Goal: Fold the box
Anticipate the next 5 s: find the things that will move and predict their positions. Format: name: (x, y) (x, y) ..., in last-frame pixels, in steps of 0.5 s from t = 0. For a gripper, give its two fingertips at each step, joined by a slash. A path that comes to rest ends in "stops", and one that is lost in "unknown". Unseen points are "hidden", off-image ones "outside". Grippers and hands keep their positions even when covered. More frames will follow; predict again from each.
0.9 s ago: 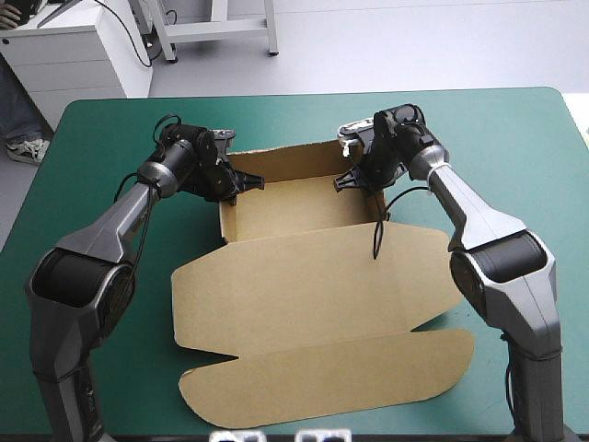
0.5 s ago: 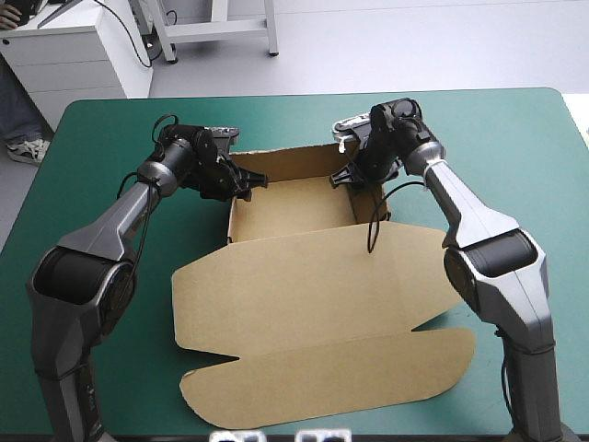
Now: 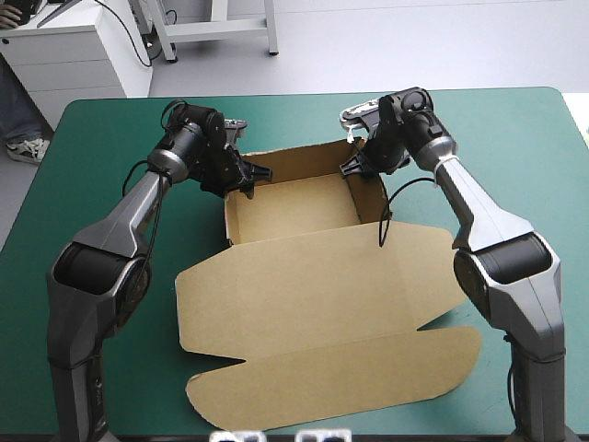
brown cardboard box with open lid: (322, 292) (322, 292) (322, 292) (322, 292) (322, 292) (322, 292) (332, 287) (440, 266) (493, 259) stops
left gripper: (252, 197)/(248, 197) (239, 177)/(233, 176) (179, 172)/(173, 170) (118, 225)/(113, 222) (79, 323)/(73, 320) (75, 351)/(70, 348) (89, 357)/(83, 355) (93, 360)/(87, 357) (94, 361)/(88, 358) stops
right gripper: (363, 180)/(368, 179) (367, 160)/(372, 159) (406, 114)/(412, 111) (422, 111)/(428, 108) (389, 162)/(404, 160) (356, 175)/(385, 170) (376, 187)/(383, 185) (474, 169)/(481, 167) (546, 170)/(555, 169) (540, 171)/(570, 165) (563, 101)/(583, 98)

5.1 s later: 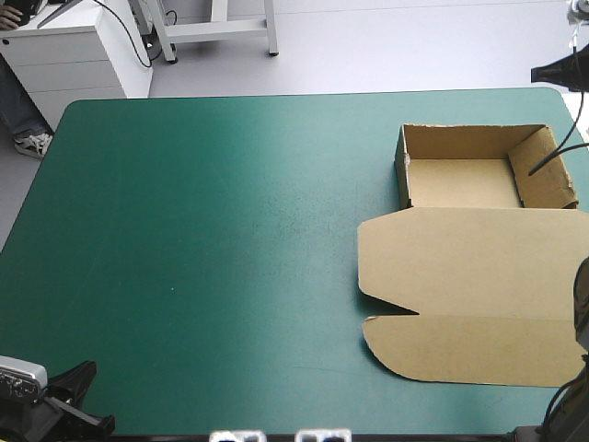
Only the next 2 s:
left gripper: (95, 364)/(89, 362) (94, 357)/(88, 355) (94, 353)/(88, 351) (96, 346)/(91, 343) (101, 346)/(95, 343)
right gripper: (567, 88)/(585, 87) (522, 48)/(532, 44) (527, 167)/(533, 163) (529, 273)/(536, 269) (513, 324)/(521, 321)

